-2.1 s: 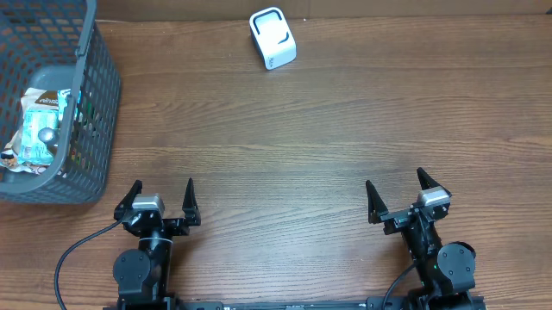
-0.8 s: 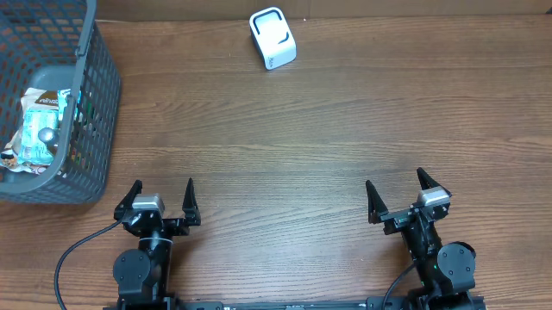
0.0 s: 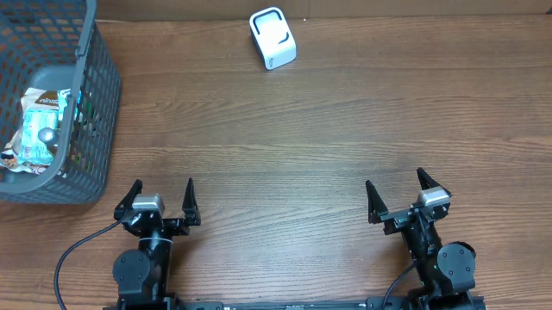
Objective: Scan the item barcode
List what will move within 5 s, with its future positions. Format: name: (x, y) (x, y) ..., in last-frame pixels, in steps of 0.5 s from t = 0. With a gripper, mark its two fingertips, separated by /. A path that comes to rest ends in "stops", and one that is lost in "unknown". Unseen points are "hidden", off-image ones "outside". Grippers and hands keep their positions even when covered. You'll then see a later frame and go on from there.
yellow bottle with silver cap: (62, 143) (62, 143) hidden hidden hidden (62, 143) (62, 143) (62, 143) hidden hidden (44, 124)
robot's left gripper: (141, 181)/(187, 180) (146, 173)/(194, 178) (118, 162)/(171, 168) (138, 115)/(153, 115) (31, 100)/(86, 83) outside/(40, 111) (22, 151)/(60, 129) (44, 156)/(74, 141) (49, 152)/(75, 139) (51, 144)/(68, 136) (32, 123)/(46, 116)

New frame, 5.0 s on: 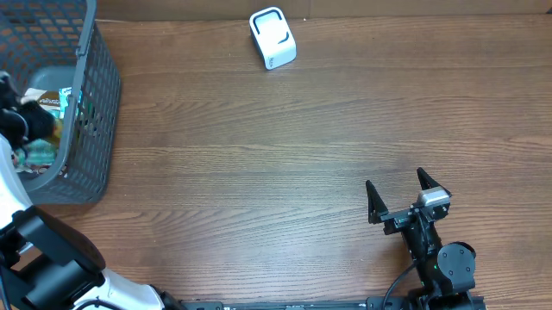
yellow bottle with silver cap: (48, 128) (16, 78) (62, 55) (198, 95) (280, 118) hidden hidden hidden (336, 140) stops
robot's left gripper: (36, 126)/(50, 119) outside (37, 62)/(55, 55) (180, 85)/(196, 84) (272, 96)/(286, 98) (329, 126)/(342, 128) (330, 133)/(344, 134) (318, 133)/(358, 136) (301, 75)/(336, 86) (99, 43)/(156, 36) outside/(55, 40)

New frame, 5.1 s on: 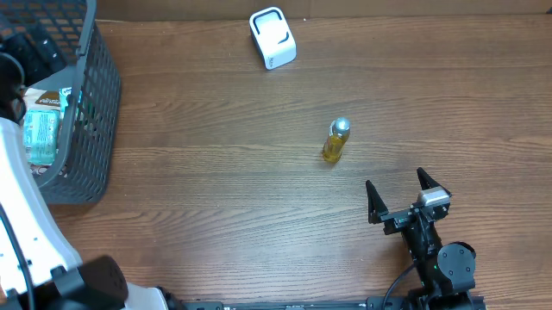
small teal and white package: (75, 104) (75, 104) hidden hidden hidden hidden hidden hidden (208, 126) (234, 141) (278, 165)
robot's left gripper: outside/(50, 46) (28, 101)/(71, 82) (48, 116)/(86, 99) (62, 122)/(96, 105) (61, 121)/(92, 108) (65, 124)/(93, 112) (49, 104)/(70, 95) outside (146, 85)/(172, 79) (237, 135)/(259, 137) (268, 155)/(290, 158)

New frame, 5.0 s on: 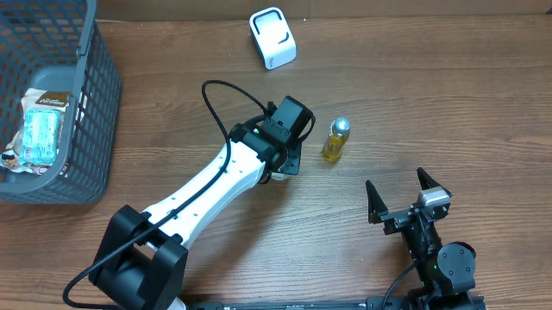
small teal and white package: (278, 165) (285, 175) (289, 174) (294, 178) (293, 177) (294, 176) (294, 176) (295, 174) (297, 172) stops
robot's left gripper: (268, 155)/(290, 158) (273, 168)/(295, 168) (278, 167)/(299, 167) (282, 172)/(304, 173) (280, 156)/(318, 159) (258, 157)/(259, 157) (255, 185)/(256, 185) (274, 184)/(274, 184) (279, 183)/(280, 183) (282, 183)/(282, 183) (271, 166)/(271, 166)

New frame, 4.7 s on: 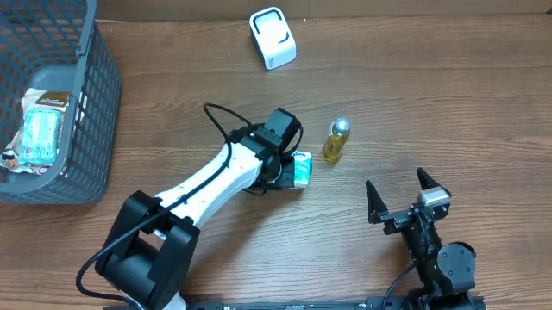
robot's left gripper: (278, 181)/(278, 181) (273, 162)/(273, 162) (281, 167)/(281, 167) (270, 174)/(279, 175) (253, 113)/(293, 125) (285, 147)/(323, 166) (283, 158)/(318, 173) (282, 158)/(319, 171) (284, 161)/(317, 172) (291, 161)/(312, 163) (273, 157)/(313, 165)

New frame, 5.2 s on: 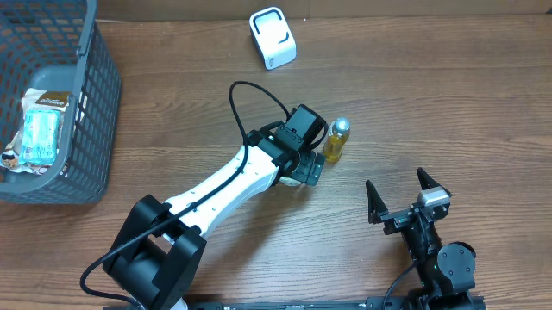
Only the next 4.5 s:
robot's left gripper: (275, 153)/(313, 168) (279, 155)/(312, 173) (285, 159)/(308, 167) (289, 161)/(313, 162) (288, 161)/(315, 162) (284, 161)/(321, 163) (266, 131)/(311, 139) (154, 79)/(209, 82) (16, 51)/(76, 33) outside

